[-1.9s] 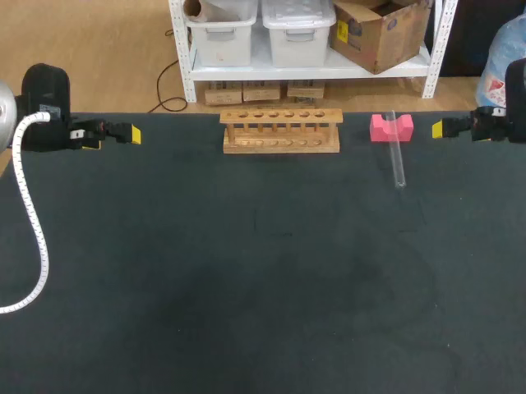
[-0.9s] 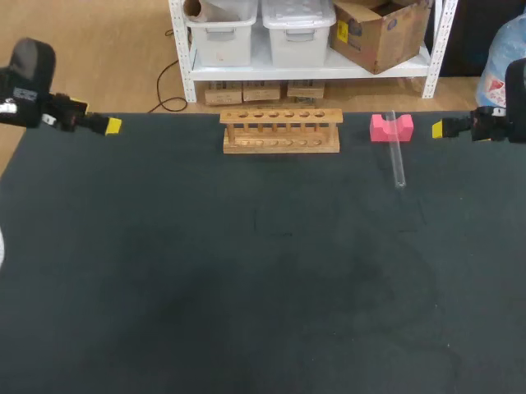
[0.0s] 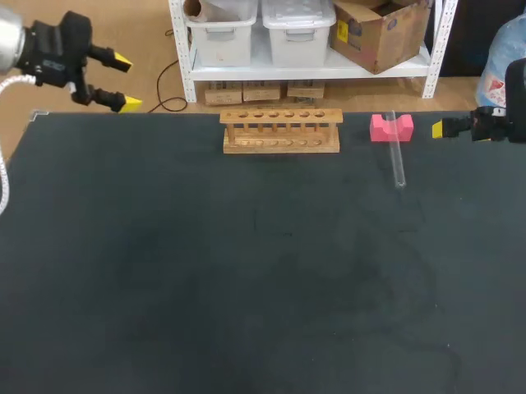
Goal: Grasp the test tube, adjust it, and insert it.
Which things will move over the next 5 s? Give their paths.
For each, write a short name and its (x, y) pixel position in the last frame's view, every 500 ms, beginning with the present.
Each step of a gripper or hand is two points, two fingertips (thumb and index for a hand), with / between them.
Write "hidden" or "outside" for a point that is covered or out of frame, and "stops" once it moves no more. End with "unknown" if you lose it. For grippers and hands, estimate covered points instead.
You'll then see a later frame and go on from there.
robot's left gripper: (128, 68)/(136, 103) (160, 77)/(160, 107) (173, 81)/(169, 108) stops
robot's right gripper: (436, 133)/(473, 135) (436, 133)/(473, 135) (436, 133)/(473, 135) (436, 133)/(473, 135) (426, 128)/(464, 125) (404, 127)/(446, 124) (388, 129)/(432, 122) (389, 132)/(435, 124) (394, 134)/(441, 126) (389, 141)/(435, 134) (380, 136)/(423, 130)

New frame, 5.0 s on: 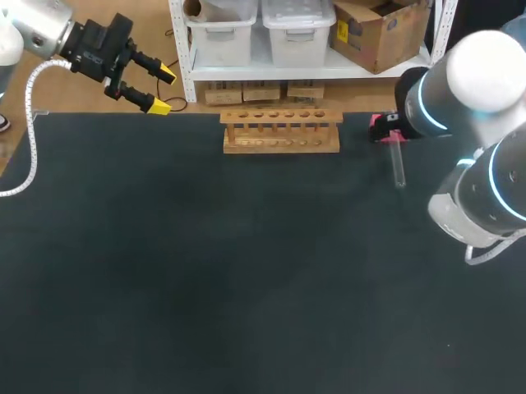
clear glass test tube: (395, 149) (395, 149) (395, 149) (395, 149) (395, 149) (395, 149) (395, 149) (397, 146) (399, 135) (394, 128) (361, 124)
hand on the right: outside outside outside outside (118, 8)/(121, 13) (127, 10)/(132, 18) (119, 13)/(126, 20) (117, 12)/(123, 18) (117, 12)/(125, 19) (121, 12)/(129, 20) (123, 14)/(132, 20)
robot's right gripper: (380, 136)/(423, 130) (380, 136)/(423, 132) (376, 147)/(418, 143) (376, 148)/(414, 145) (386, 149)/(406, 147) (388, 149)/(403, 147) (390, 149)/(400, 148) (392, 146)/(402, 145) (397, 136)/(407, 135) (393, 126)/(404, 125) (361, 120)/(372, 119)

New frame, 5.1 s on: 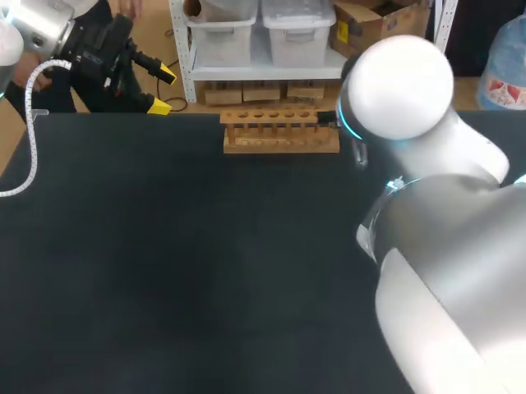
clear glass test tube: (354, 123) (325, 122) (315, 125) (312, 128) (310, 129) (308, 131) (308, 131) (312, 127) (318, 124) (332, 121) (337, 121)
hand on the left: (50, 81)/(39, 90) (38, 89)/(33, 103) (56, 83)/(55, 96) (48, 85)/(48, 98) (45, 84)/(44, 97) (44, 84)/(43, 97) (44, 84)/(43, 97) (44, 84)/(43, 97) (45, 85)/(45, 98) (47, 86)/(46, 99) (49, 88)/(48, 101)
hand on the right: (124, 14)/(132, 20) (118, 11)/(127, 21) (125, 16)/(132, 23) (122, 14)/(131, 23) (120, 12)/(130, 22) (119, 12)/(130, 22) (119, 12)/(130, 21) (120, 12)/(130, 22) (122, 13)/(132, 23) (124, 14)/(134, 27) (128, 17)/(136, 31)
robot's right gripper: (352, 120)/(363, 119) (319, 121)/(330, 120) (309, 125)/(319, 124) (307, 130)/(317, 130) (304, 132)/(314, 132) (304, 134)/(314, 133) (304, 131)/(313, 130) (306, 128)/(316, 128) (313, 123)/(323, 123) (330, 120)/(340, 120) (332, 121)/(343, 121)

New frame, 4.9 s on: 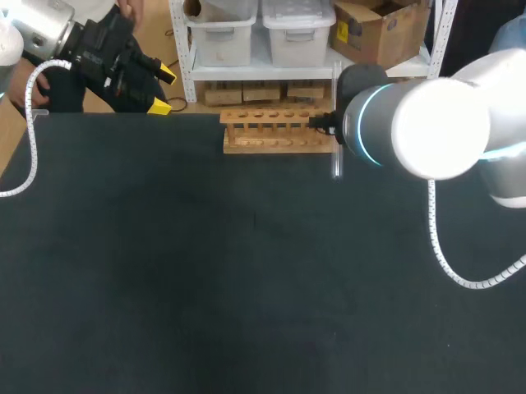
clear glass test tube: (337, 121) (338, 121) (338, 121) (338, 121) (339, 123) (337, 124) (326, 126) (307, 130) (304, 133) (304, 138) (302, 139)
hand on the left: (48, 88)/(48, 101) (53, 89)/(52, 103) outside (335, 82)/(347, 73) (330, 100)/(340, 80) (320, 100)/(327, 66) (104, 87)/(90, 94) outside (18, 141)/(7, 163) outside outside
hand on the right: (127, 16)/(136, 30) (131, 19)/(139, 32) outside (198, 20)/(205, 23) (226, 39)/(238, 39) (215, 21)/(226, 25) (170, 30)/(178, 38) outside outside outside outside
robot's right gripper: (332, 121)/(343, 121) (332, 121)/(343, 121) (332, 122)/(343, 122) (332, 122)/(343, 122) (332, 122)/(343, 122) (332, 122)/(342, 122) (322, 125)/(333, 125) (303, 127)/(313, 127) (300, 132)/(309, 131) (300, 137)/(309, 137) (298, 141)/(308, 140)

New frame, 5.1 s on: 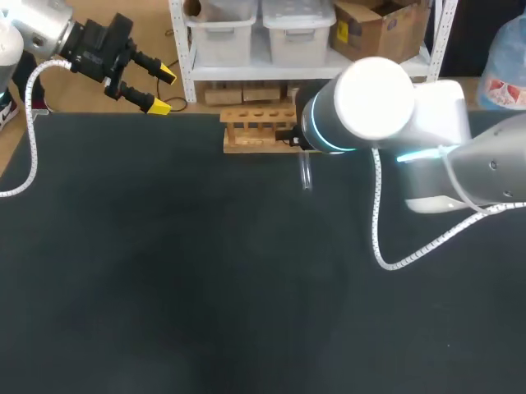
clear glass test tube: (302, 140) (303, 139) (312, 131) (326, 118) (340, 104) (338, 90) (331, 75) (325, 60) (315, 55) (312, 56) (308, 59)
robot's right gripper: (298, 141)/(307, 140) (298, 142)/(307, 141) (307, 133)/(317, 133) (318, 116)/(328, 117) (336, 103)/(346, 104) (337, 95)/(348, 96) (330, 69)/(341, 69) (318, 57)/(329, 57) (308, 57)/(318, 58) (306, 57)/(317, 58) (301, 62)/(312, 62)

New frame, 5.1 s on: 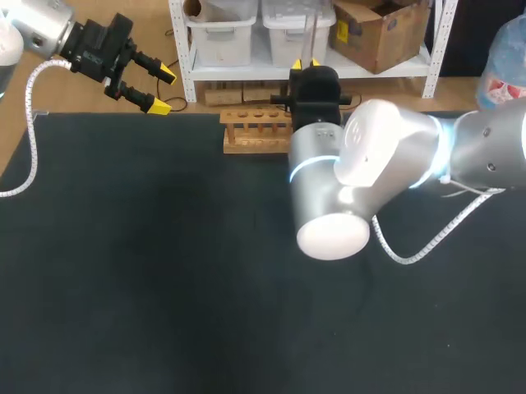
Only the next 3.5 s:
clear glass test tube: (307, 60) (307, 61) (307, 62) (309, 64) (310, 71) (309, 78) (310, 84) (310, 88)
robot's right gripper: (301, 63)/(312, 63) (301, 65)/(312, 65) (301, 65)/(312, 65) (304, 68)/(314, 68) (304, 75)/(314, 75) (304, 86)/(314, 86) (304, 91)/(314, 92) (304, 95)/(314, 96)

